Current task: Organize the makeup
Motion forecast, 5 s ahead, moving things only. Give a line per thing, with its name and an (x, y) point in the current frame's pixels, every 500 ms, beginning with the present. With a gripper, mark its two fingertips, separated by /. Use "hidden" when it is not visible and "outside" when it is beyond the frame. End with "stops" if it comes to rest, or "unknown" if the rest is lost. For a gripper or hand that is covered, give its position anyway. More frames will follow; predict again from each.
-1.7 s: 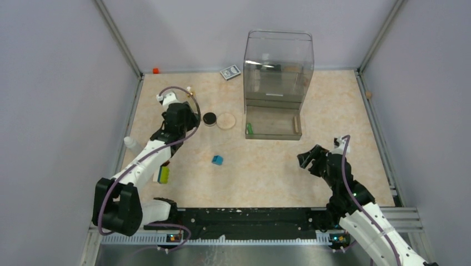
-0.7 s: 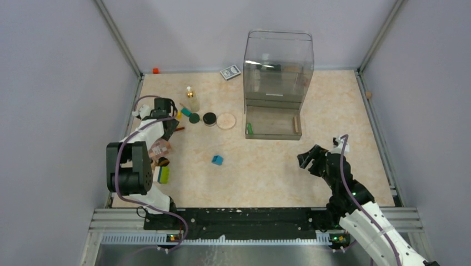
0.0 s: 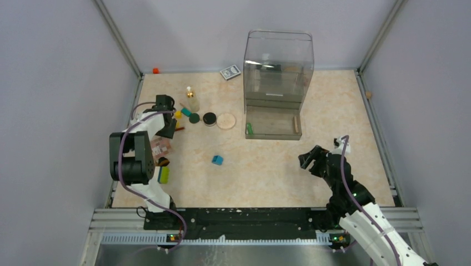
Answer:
red lip gloss tube with black cap: (175, 130) (175, 130) (176, 133) (180, 139) (213, 131) (256, 118) (272, 125) (276, 125) (274, 126) (269, 127) (265, 128)
robot's left gripper: (170, 136)/(172, 129) (170, 135)/(171, 126) (171, 131)/(172, 128) (173, 138)/(173, 138) (225, 128)/(225, 128) (254, 116)/(254, 116) (262, 122)/(269, 113) (241, 112)/(253, 103) (184, 146)/(199, 135) (164, 145)/(180, 134) (168, 140)/(187, 133)
robot's right gripper: (300, 156)/(314, 161) (301, 157)/(314, 162) (301, 157)/(315, 162) (301, 156)/(315, 162) (302, 156)/(315, 161) (304, 154)/(317, 160) (305, 153)/(317, 159) (305, 151)/(317, 157) (298, 150)/(310, 154) (281, 151)/(294, 153) (258, 152)/(272, 150)

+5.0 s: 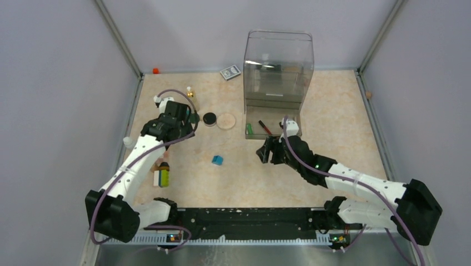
robot's left gripper: (168, 139)/(187, 133) (169, 117)/(191, 114) (148, 114)/(174, 111) (126, 121)/(152, 109) (139, 129)/(162, 116) (160, 147)/(176, 139) (166, 161)/(181, 154) (165, 165)/(179, 157) (161, 153)/(175, 144) (145, 134)/(160, 123) (122, 132)/(135, 118)
robot's right gripper: (257, 151)/(271, 149) (230, 154)/(243, 150) (206, 159)/(218, 153) (196, 161)/(207, 151) (199, 163)/(208, 152) (205, 158)/(215, 147) (214, 155)/(224, 146) stops

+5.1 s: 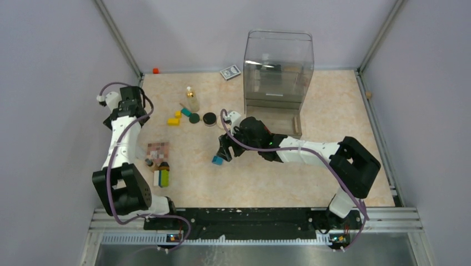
white plastic bottle: (134, 147) (134, 147) (137, 148) (136, 151) (136, 152) (136, 152) (141, 146) (159, 137) (172, 133) stops
square eyeshadow palette: (158, 152) (158, 152) (158, 152) (158, 152) (158, 152) (158, 152) (164, 151) (179, 151) (189, 151) stops
robot's left gripper: (123, 137)/(137, 123) (116, 138)/(129, 124) (128, 143)/(141, 129) (128, 144)/(140, 131) (127, 155)/(139, 143) (128, 153)/(135, 146) (132, 148)/(140, 141) (155, 136)/(163, 131) (173, 130)/(182, 126) (173, 129)/(181, 124) (165, 142)/(178, 137)
robot's right gripper: (217, 154)/(228, 144) (217, 155)/(227, 145) (218, 157)/(228, 147) (219, 158)/(229, 149) (219, 157)/(229, 148) (219, 157)/(229, 148) (217, 157)/(227, 148) (221, 152)/(232, 143) (227, 145)/(239, 136) stops

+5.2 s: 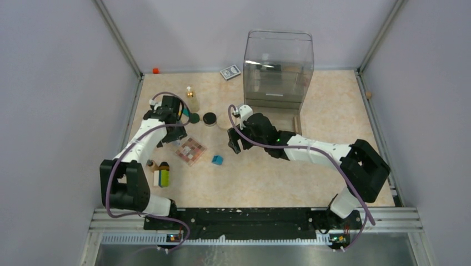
small beige foundation bottle: (152, 165) (152, 165) (152, 165) (152, 165) (152, 165) (152, 164) (158, 162) (179, 158) (183, 160) stops
short dark kabuki brush: (164, 167) (164, 167) (164, 167) (164, 167) (164, 167) (164, 167) (167, 167) (177, 170) stops
robot's left gripper: (162, 145)/(179, 139) (149, 130)/(169, 119) (125, 158)/(143, 143) (144, 168)/(159, 153) (148, 170)/(158, 158) (148, 167)/(153, 160) (153, 164)/(158, 158) (179, 161)/(185, 155) (178, 168)/(188, 159) (171, 163)/(186, 149) (159, 136)/(178, 124)

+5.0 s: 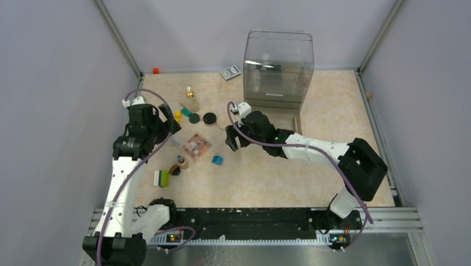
square eyeshadow palette: (197, 146) (197, 146) (197, 146) (197, 146) (197, 146) (197, 146) (197, 146) (197, 146) (198, 148) (205, 158) (213, 167)
small blue block: (217, 160) (217, 160) (217, 160) (217, 160) (217, 160) (217, 160) (217, 160) (217, 160) (218, 161) (224, 170) (229, 178)
robot's left gripper: (159, 137)/(178, 125) (154, 130)/(177, 126) (148, 122)/(172, 117) (136, 128)/(160, 119) (135, 132)/(158, 122) (131, 136)/(153, 125) (145, 137)/(168, 129) (142, 139)/(165, 131) (145, 139)/(168, 132) (149, 138)/(172, 132) (161, 137)/(183, 134)
robot's right gripper: (226, 141)/(240, 132) (215, 135)/(228, 128) (226, 132)/(242, 126) (244, 134)/(261, 128) (260, 128)/(279, 125) (243, 137)/(259, 132) (199, 129)/(214, 125) (183, 126)/(189, 125) (181, 135)/(181, 135) (189, 140)/(190, 140) (214, 152)/(214, 152)

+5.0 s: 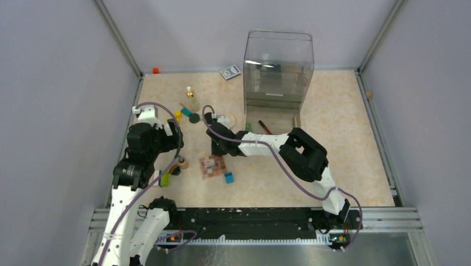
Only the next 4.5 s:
square eyeshadow palette: (213, 167) (216, 172) (216, 172) (216, 173) (216, 173) (219, 171) (239, 169) (249, 169) (251, 170) (254, 169)
small blue block: (229, 178) (231, 187) stops
robot's left gripper: (159, 137)/(182, 134) (182, 139)/(202, 139) (197, 153)/(217, 155) (197, 167)/(215, 165) (204, 169)/(217, 167) (208, 168)/(216, 167) (229, 167)/(237, 168) (236, 169)/(247, 170) (237, 170)/(244, 170) (242, 168)/(246, 168)
robot's right gripper: (213, 152)/(213, 152) (232, 160)/(232, 160) (236, 165)/(242, 165) (233, 170)/(238, 170) (225, 171)/(230, 172) (228, 170)/(231, 171) (249, 163)/(253, 164) (257, 165)/(261, 166) (257, 167)/(261, 167) (261, 165)/(265, 165)

